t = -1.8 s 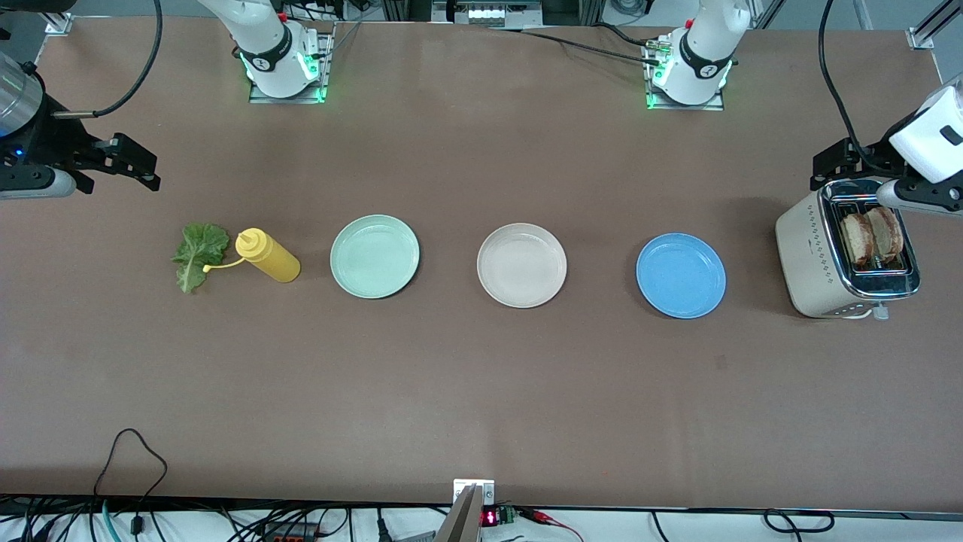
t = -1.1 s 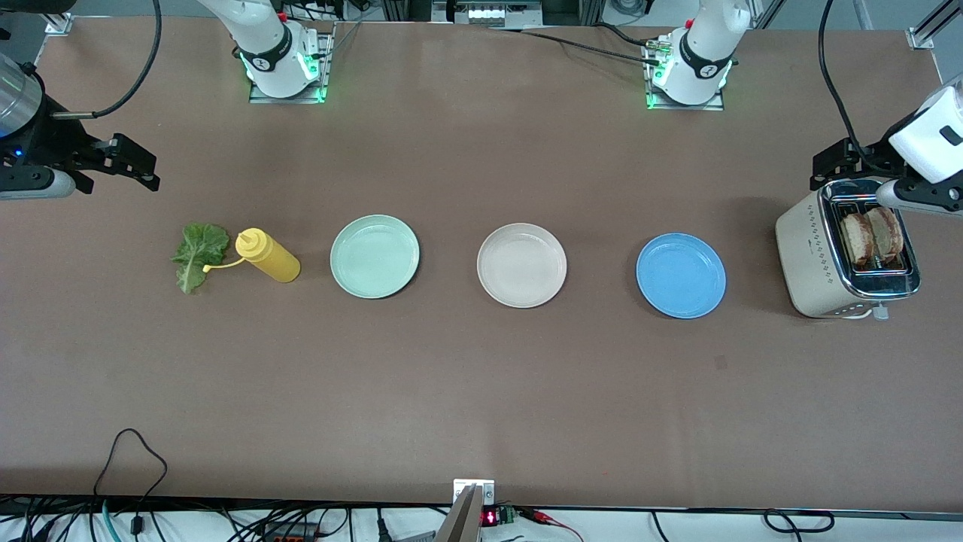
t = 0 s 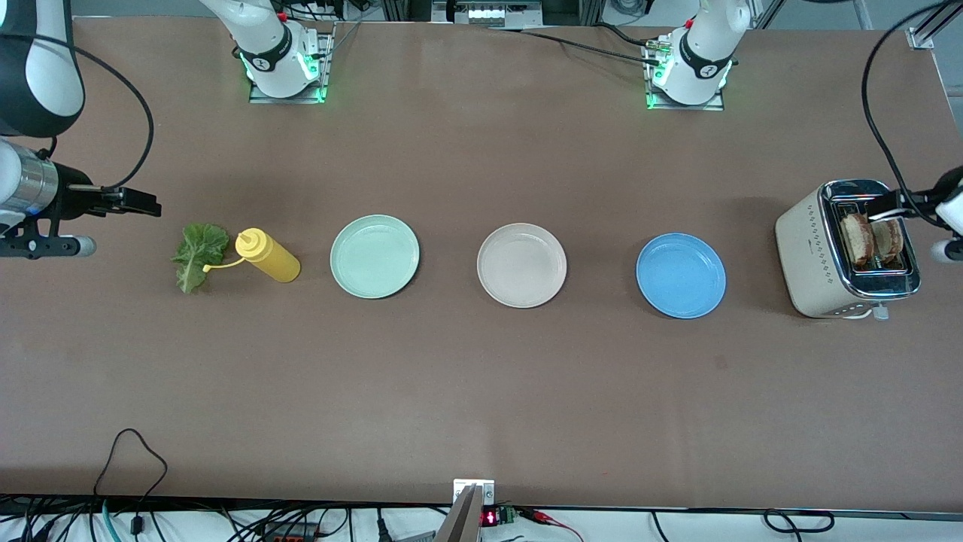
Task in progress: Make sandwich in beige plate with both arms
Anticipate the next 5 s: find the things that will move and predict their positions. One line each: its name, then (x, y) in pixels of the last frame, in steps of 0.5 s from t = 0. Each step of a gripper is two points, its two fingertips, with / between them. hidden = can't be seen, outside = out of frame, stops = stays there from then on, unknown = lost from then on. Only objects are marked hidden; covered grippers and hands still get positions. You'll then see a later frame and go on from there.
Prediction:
toast slice: (856, 238) (856, 238) (856, 238) (856, 238) (859, 238) (847, 223) (831, 204) (774, 191) (676, 192) (606, 202) (571, 229)
robot's left gripper: (870, 217)/(934, 217) (857, 234)/(899, 234) (851, 237)/(882, 238) (846, 239)/(874, 239) (854, 238)/(861, 238) (871, 224)/(876, 224) (901, 191)/(907, 191) (788, 176)/(792, 178) (682, 176)/(685, 178) (610, 196)/(612, 198) (580, 226)/(581, 228)
robot's right gripper: (105, 211)/(156, 211) (105, 215)/(156, 214) (124, 235)/(165, 220) (165, 247)/(191, 219) (181, 256)/(200, 220) (212, 258)/(222, 218) (226, 273)/(231, 232) (232, 283)/(240, 242) (250, 281)/(257, 242) (261, 278)/(267, 239) (278, 280)/(283, 241)

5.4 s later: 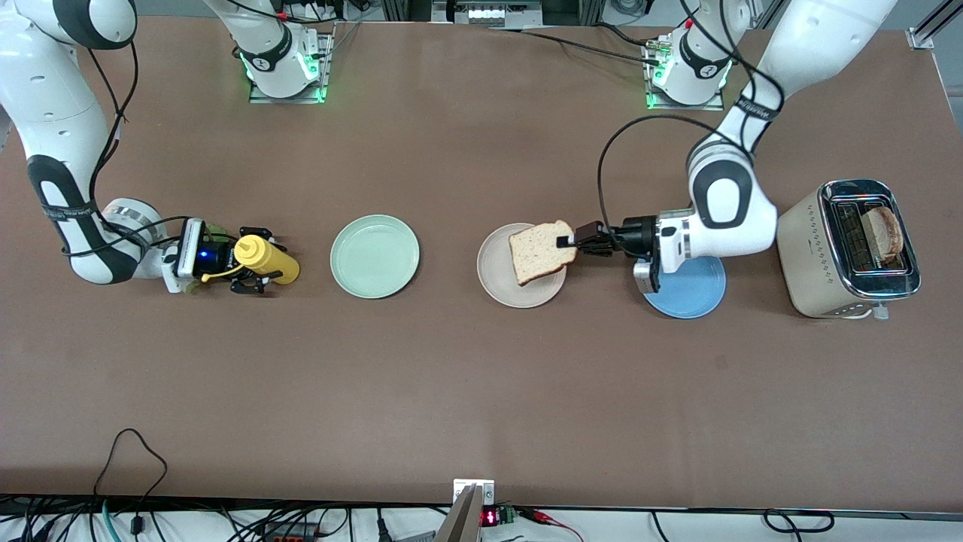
yellow mustard bottle: (266, 259) (266, 266) (267, 276) (275, 286) (288, 298) (324, 305) (364, 303) (401, 288) (426, 275) (446, 272) (466, 269)
toast slice: (542, 251) (523, 253) (518, 254) (520, 259) stops
robot's left gripper: (557, 244)/(558, 245) (538, 247)/(539, 248) (529, 244)/(530, 246) (533, 245)/(538, 255) (555, 245)/(566, 260) (587, 239)/(608, 257) (645, 236)/(675, 258) (708, 226)/(747, 248) (757, 233)/(803, 252) (775, 234)/(824, 250) (769, 245)/(823, 248)
robot's right gripper: (284, 273)/(287, 249) (288, 275)/(290, 258) (286, 289)/(288, 271) (292, 299)/(295, 280) (308, 314)/(311, 295) (324, 324)/(329, 305) (366, 320)/(370, 302) (396, 308)/(401, 291) (431, 286)/(434, 271) (454, 283)/(455, 269) (458, 286)/(459, 273)

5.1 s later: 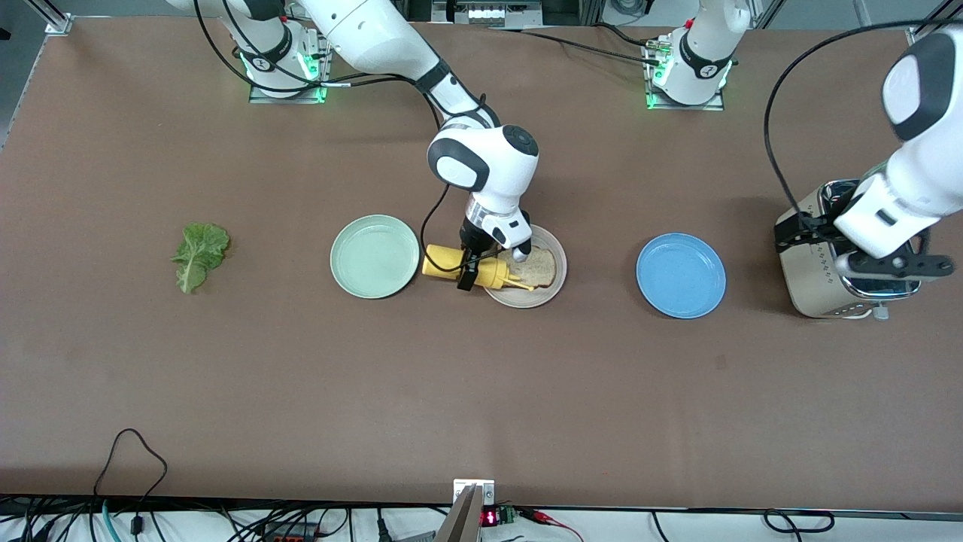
yellow mustard bottle: (471, 268) (461, 277) (417, 287) (373, 293) (329, 290) (288, 276) (273, 269) (274, 264) stops
robot's left gripper: (778, 247)/(833, 249) (789, 221)/(846, 223) (781, 211)/(838, 214) (779, 210)/(836, 213) (779, 210)/(836, 213) (778, 209)/(835, 213) (774, 208)/(832, 212) (774, 207)/(832, 210) (775, 206)/(832, 210) (776, 205)/(833, 209) (760, 201)/(818, 206)
robot's right gripper: (458, 287)/(459, 274) (449, 296)/(453, 282) (419, 304)/(424, 286) (362, 312)/(368, 290) (330, 309)/(334, 285) (303, 296)/(306, 273) (293, 283)/(295, 262) (297, 276)/(299, 257) (294, 274)/(297, 251) (278, 285)/(284, 246) (242, 280)/(245, 240)

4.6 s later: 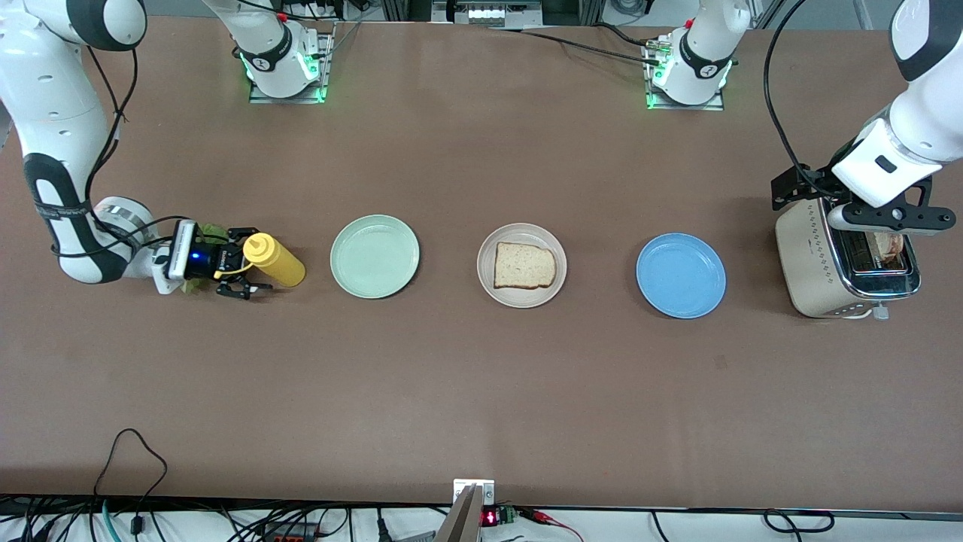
robot's left gripper: (775, 205)/(833, 209) (760, 200)/(818, 206) (761, 200)/(818, 206) (761, 200)/(819, 206) (767, 201)/(825, 206) (764, 200)/(824, 206) (770, 196)/(831, 201) (771, 196)/(831, 201) (771, 196)/(831, 201) (776, 197)/(836, 202) (795, 200)/(856, 202)
robot's right gripper: (271, 284)/(277, 245) (231, 280)/(233, 239) (159, 275)/(167, 233) (131, 276)/(158, 243) (131, 262)/(172, 253) (161, 271)/(201, 269) (169, 280)/(206, 278) (186, 281)/(193, 280) (168, 275)/(170, 274) (156, 266)/(158, 265) (238, 258)/(239, 256)

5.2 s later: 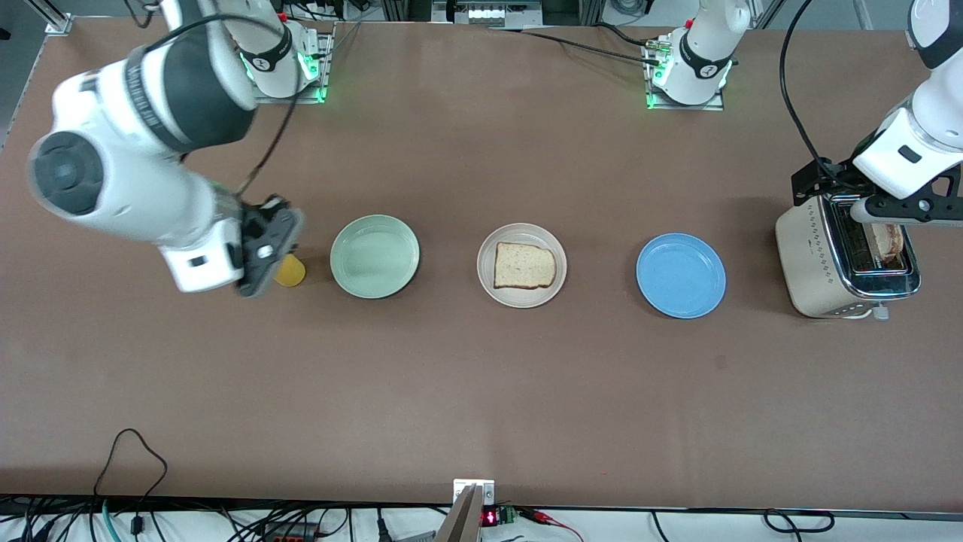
green lettuce leaf: hidden hidden (442, 268) (474, 269) (506, 269) (514, 269) stops
robot's left gripper: (797, 201)/(858, 203) (793, 206)/(854, 208) (796, 206)/(856, 209) (796, 206)/(857, 209) (794, 206)/(854, 209) (794, 206)/(855, 209) (798, 200)/(858, 203) (852, 190)/(912, 187) (926, 202)/outside (889, 227)/(944, 233) (875, 227)/(911, 231)
robot's right gripper: (291, 249)/(292, 246) (414, 262)/(415, 259) (496, 270)/(497, 268) (534, 273)/(535, 271) (540, 271)/(541, 269) (538, 293)/(553, 267) (496, 293)/(530, 258) (419, 272)/(462, 249) (330, 279)/(375, 266) (230, 300)/(273, 289) (178, 297)/(226, 290)

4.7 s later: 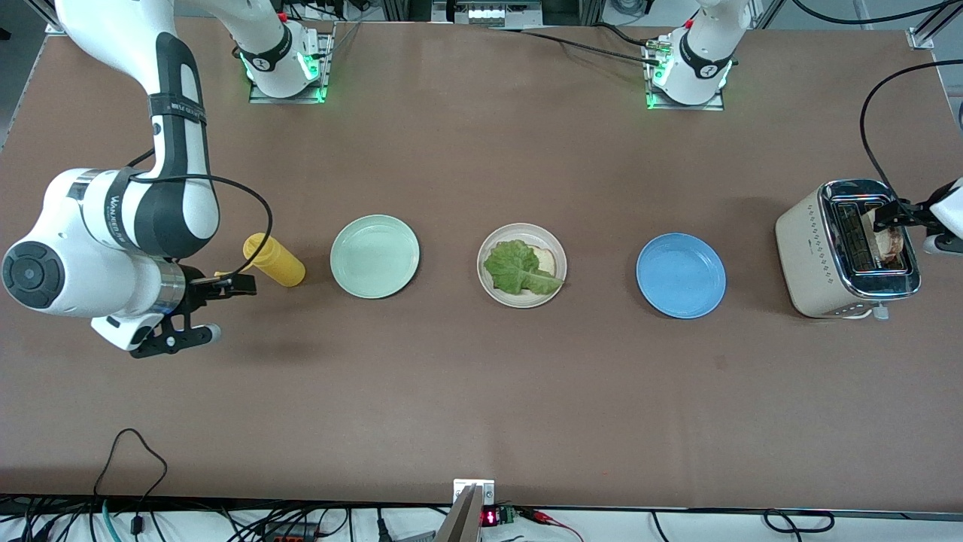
toast slice: (883, 233) (886, 233) (891, 226) (884, 209) (817, 204) (646, 229) (534, 256) (514, 262) stops
robot's left gripper: (878, 228)/(928, 234) (881, 228)/(901, 230) (897, 220)/(902, 220) (937, 188)/(943, 188) (839, 189)/(844, 189) (653, 215)/(657, 216) (544, 249)/(547, 249) (526, 252)/(529, 252) (534, 257)/(537, 257) stops
robot's right gripper: (205, 300)/(251, 290) (162, 290)/(212, 285) (158, 280)/(210, 277) (146, 279)/(200, 277) (102, 234)/(159, 235) (110, 204)/(167, 207) (103, 206)/(160, 209) (93, 200)/(152, 203) (89, 198)/(149, 199) stops

